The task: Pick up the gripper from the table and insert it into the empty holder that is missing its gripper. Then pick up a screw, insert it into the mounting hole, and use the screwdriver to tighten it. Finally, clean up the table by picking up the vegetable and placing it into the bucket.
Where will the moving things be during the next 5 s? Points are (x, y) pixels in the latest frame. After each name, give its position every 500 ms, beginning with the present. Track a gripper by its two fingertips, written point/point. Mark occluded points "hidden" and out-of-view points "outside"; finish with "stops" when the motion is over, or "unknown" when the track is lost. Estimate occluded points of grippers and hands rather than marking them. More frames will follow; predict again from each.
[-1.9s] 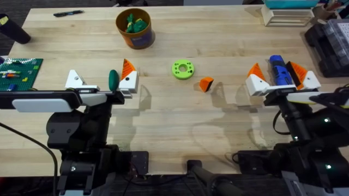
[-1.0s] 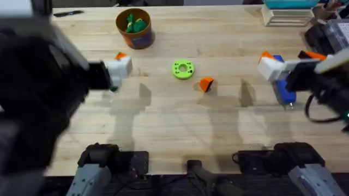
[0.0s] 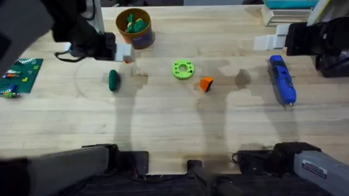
dark green toy cucumber: (113, 80) (108, 80) (103, 80) (109, 80) (108, 80) (105, 80) stops
left gripper: (76, 52)/(128, 62) (81, 62)/(126, 71) (86, 71)/(124, 81) (82, 57)/(129, 62) (63, 21)/(133, 29) (63, 20)/(139, 33) (80, 42)/(147, 57) (97, 53)/(155, 70) (114, 65)/(162, 82) (123, 70)/(167, 89) (127, 72)/(169, 91)
right gripper: (260, 48)/(278, 37) (260, 48)/(278, 38) (260, 49)/(278, 38) (260, 49)/(278, 38) (260, 49)/(278, 38) (260, 49)/(278, 38) (260, 49)/(278, 38) (260, 49)/(278, 38) (260, 49)/(278, 38) (241, 58)/(258, 48) (210, 72)/(224, 64)

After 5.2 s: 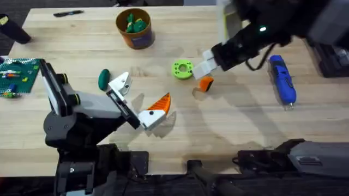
orange gripper finger: (206, 84) (206, 84) (205, 84) (200, 82) (191, 78) (176, 73) (163, 73) (153, 80) (148, 85) stops
left gripper: (128, 72)/(170, 92) (128, 72)/(170, 92) (128, 72)/(170, 93) (128, 72)/(170, 93) (129, 73)/(170, 94) (132, 74)/(173, 98) (135, 75)/(174, 102) stops
right gripper: (197, 78)/(210, 71) (199, 82)/(210, 77) (201, 86)/(209, 83) (199, 82)/(205, 83) (191, 77)/(196, 81) (177, 72)/(182, 77) (165, 71)/(170, 77) (156, 77)/(162, 83) (150, 82)/(156, 88) (149, 84)/(154, 90) (147, 83)/(153, 89)

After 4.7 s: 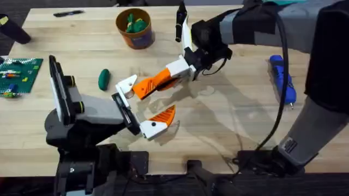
orange gripper finger: (146, 87) (145, 86) (143, 85) (141, 84) (138, 83) (136, 83) (137, 83) (137, 83) (131, 81) stops
left gripper: (136, 75)/(175, 105) (135, 75)/(174, 103) (134, 74)/(173, 102) (133, 74)/(173, 101) (132, 74)/(172, 101) (131, 73)/(172, 100) (133, 74)/(173, 100) (133, 75)/(173, 101) (126, 72)/(168, 94) stops
right gripper: (148, 84)/(154, 90) (146, 82)/(152, 89) (145, 81)/(151, 88) (141, 80)/(147, 87) (138, 79)/(144, 86) (134, 78)/(140, 85) (135, 78)/(141, 85) (136, 79)/(142, 86) (128, 78)/(135, 84) stops

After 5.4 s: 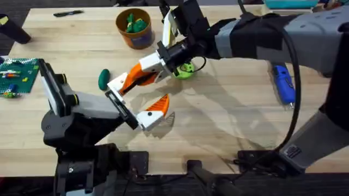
orange gripper finger: (131, 82) (131, 82) (134, 82) (136, 83) (142, 85) stops
left gripper: (126, 72)/(168, 93) (126, 72)/(168, 93) (128, 73)/(170, 95) (151, 77)/(171, 97) (157, 80)/(175, 105) stops
right gripper: (128, 78)/(135, 84) (128, 78)/(135, 85) (129, 77)/(138, 87) (131, 77)/(142, 90) (137, 76)/(152, 85) (158, 73)/(171, 82) (178, 70)/(191, 80) (194, 63)/(212, 65) (198, 63)/(218, 59) (187, 73)/(202, 67) (180, 80)/(192, 73)

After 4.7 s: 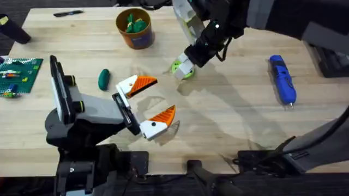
small black screw: (191, 71) (191, 71) (191, 71) (191, 71) hidden hidden hidden hidden (190, 73) (190, 66) (186, 53)
right gripper: (179, 79)/(192, 72) (180, 81)/(192, 73) (180, 81)/(192, 73) (180, 81)/(191, 73) (180, 81)/(191, 73) (182, 80)/(191, 73) (184, 78)/(191, 73) (187, 75)/(191, 72) (189, 73)/(191, 72) (189, 66)/(192, 65) (184, 52)/(188, 51)

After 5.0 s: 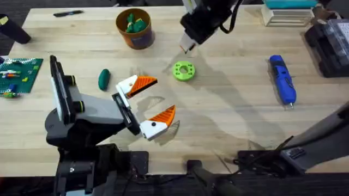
small black screw: (186, 53) hidden hidden (132, 84) (132, 81) (131, 83) (130, 84) (130, 85) (131, 85) (131, 85) hidden
right gripper: (184, 52)/(188, 51) (156, 73)/(159, 72) (139, 83)/(142, 82) (130, 83)/(134, 82) (130, 81)/(134, 80) (129, 83)/(133, 82) (129, 84)/(132, 83) (129, 85)/(132, 83) (129, 85)/(132, 84) (129, 85)/(133, 84) (127, 89)/(132, 85)

